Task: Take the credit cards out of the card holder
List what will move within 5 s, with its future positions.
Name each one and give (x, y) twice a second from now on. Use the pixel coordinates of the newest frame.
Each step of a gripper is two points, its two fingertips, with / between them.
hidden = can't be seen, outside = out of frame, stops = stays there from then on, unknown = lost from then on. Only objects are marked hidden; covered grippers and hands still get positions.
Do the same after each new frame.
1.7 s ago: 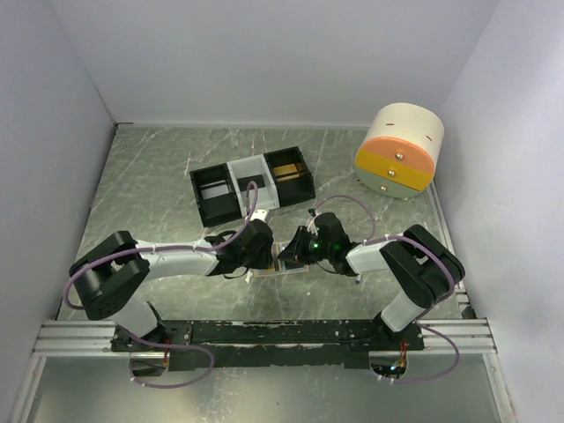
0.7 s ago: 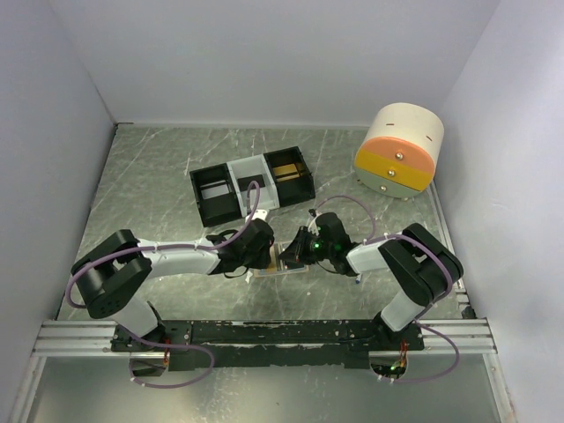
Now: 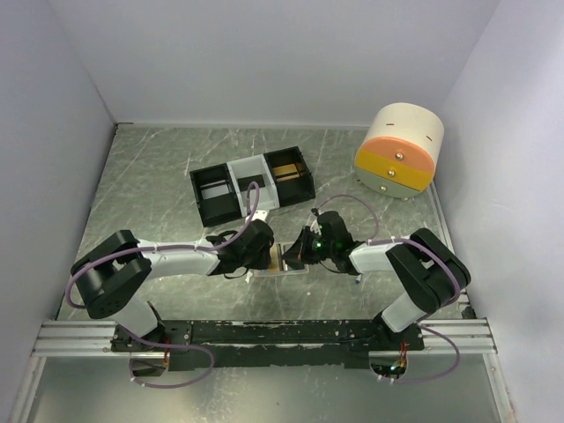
gold credit card: (274, 257) (276, 257) (277, 257) (278, 257) (278, 257) (278, 257) (278, 257) (279, 256) (279, 256) (281, 255) (285, 251)

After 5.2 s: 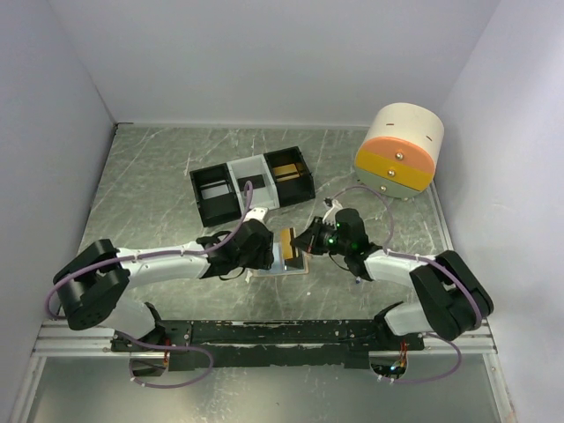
gold credit card: (289, 243) (295, 233) (296, 205) (293, 191) (293, 180) (293, 182) (293, 183) (288, 182) hidden hidden hidden
robot's left gripper: (258, 256)/(274, 259) (239, 248)/(264, 251) (201, 222)/(228, 220) (189, 214)/(217, 215) (180, 217)/(209, 219) stops
robot's right gripper: (291, 242)/(292, 242) (298, 232)/(299, 232) (297, 204)/(298, 204) (295, 188)/(296, 188) (293, 180)/(294, 179) (293, 186)/(294, 185) (293, 182)/(293, 181) (291, 177)/(291, 176) (289, 178)/(290, 177) (290, 183)/(290, 179) (290, 189)/(291, 177)

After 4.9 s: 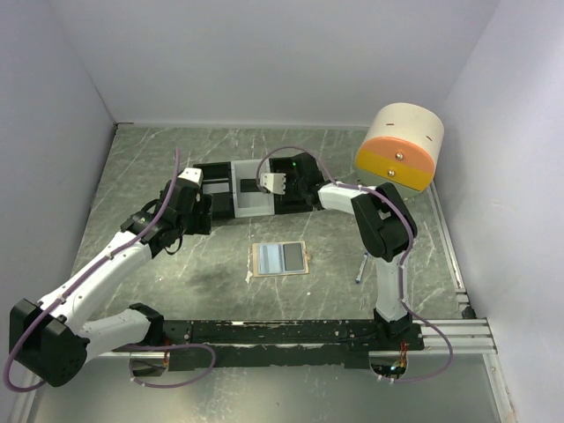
robot's left gripper: (179, 219)/(206, 221) (182, 221)/(209, 224) (200, 219)/(226, 223) (244, 239)/(263, 243) (272, 252)/(288, 256) (278, 251)/(292, 253) (278, 248)/(292, 249) (282, 253)/(294, 254) (285, 256)/(296, 257) (280, 260)/(292, 260) (281, 262)/(289, 261)
robot's right gripper: (290, 190)/(291, 178) (289, 170)/(298, 155) (290, 211)/(297, 209) (287, 243)/(293, 243) (298, 250)/(305, 250) (298, 251)/(304, 251) (297, 254)/(300, 254) (300, 253)/(303, 253) (300, 252)/(302, 252) stops

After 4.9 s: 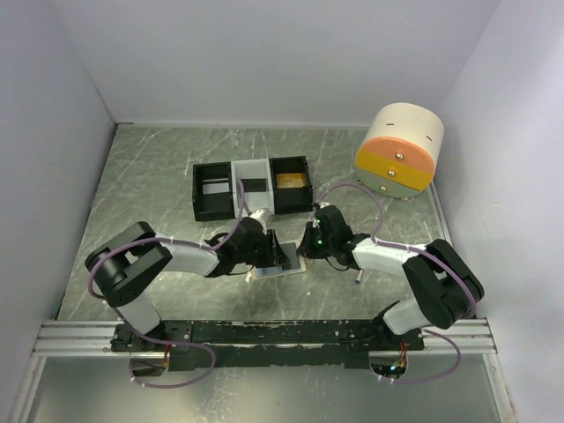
black credit card: (290, 256) (288, 258) (287, 259) (287, 259) (285, 259) (285, 261) (284, 261) (283, 261) (282, 260) stops
robot's left gripper: (281, 261)/(290, 261) (281, 263)/(285, 263) (280, 262)/(285, 261) (282, 261)/(282, 260) (279, 260)/(279, 260) (278, 262)/(278, 262) (277, 262)/(279, 262) (278, 261)/(280, 261) (277, 261)/(278, 261) (273, 260)/(273, 260) (272, 261)/(273, 261)
robot's right gripper: (297, 252)/(299, 252) (295, 252)/(297, 252) (296, 254)/(297, 254) (297, 257)/(298, 257) (297, 257)/(298, 257) (295, 261)/(297, 261) (291, 264)/(293, 264) stops

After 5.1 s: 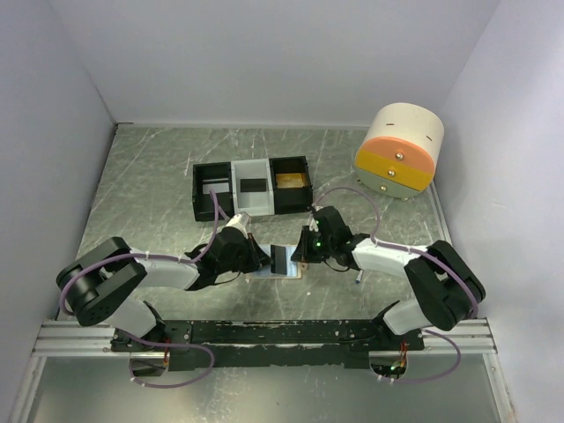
black credit card: (279, 259) (279, 259) (279, 259) (276, 259) (274, 258) (273, 258) (274, 259) (275, 258) (271, 254) (263, 251) (261, 251)
robot's left gripper: (273, 261)/(273, 261) (272, 261)/(273, 261) (272, 262)/(276, 261) (276, 260)/(276, 260) (270, 260)/(270, 260) (269, 260)/(269, 260) (269, 263)/(272, 263) (273, 262)/(276, 262) (271, 260)/(271, 260) (264, 254)/(264, 254) (260, 254)/(260, 254)
robot's right gripper: (292, 258)/(293, 258) (284, 260)/(287, 260) (285, 259)/(288, 259) (286, 258)/(288, 259) (286, 258)/(289, 258) (277, 260)/(280, 259) (280, 260)/(283, 260) (280, 260)/(283, 260) (282, 258)/(285, 258) (275, 257)/(279, 257) (277, 258)/(281, 257)

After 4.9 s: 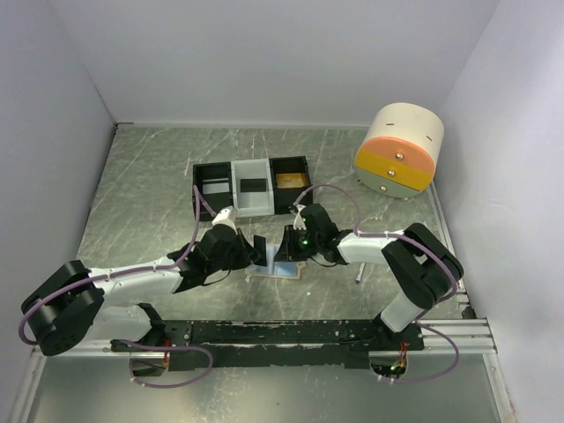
black credit card: (260, 250) (265, 256) (270, 259) (273, 258) (275, 253) (275, 245) (277, 242) (279, 239) (280, 236) (282, 233) (286, 224)
robot's left gripper: (260, 254)/(260, 254) (264, 260)/(264, 260) (270, 263)/(270, 263) (272, 263)/(272, 263) (275, 257)/(275, 257) (274, 248)/(274, 248) (276, 248)/(276, 248) (278, 245)/(278, 245) (272, 244)/(276, 244) (255, 245)/(268, 244) (224, 220)/(251, 220)
robot's right gripper: (275, 258)/(279, 258) (275, 255)/(284, 255) (272, 259)/(280, 260) (274, 259)/(280, 262) (277, 253)/(280, 255) (281, 244)/(282, 245) (281, 242)/(282, 243) (281, 239)/(281, 239) (282, 237)/(282, 237) (284, 233)/(284, 233) (290, 219)/(291, 219)

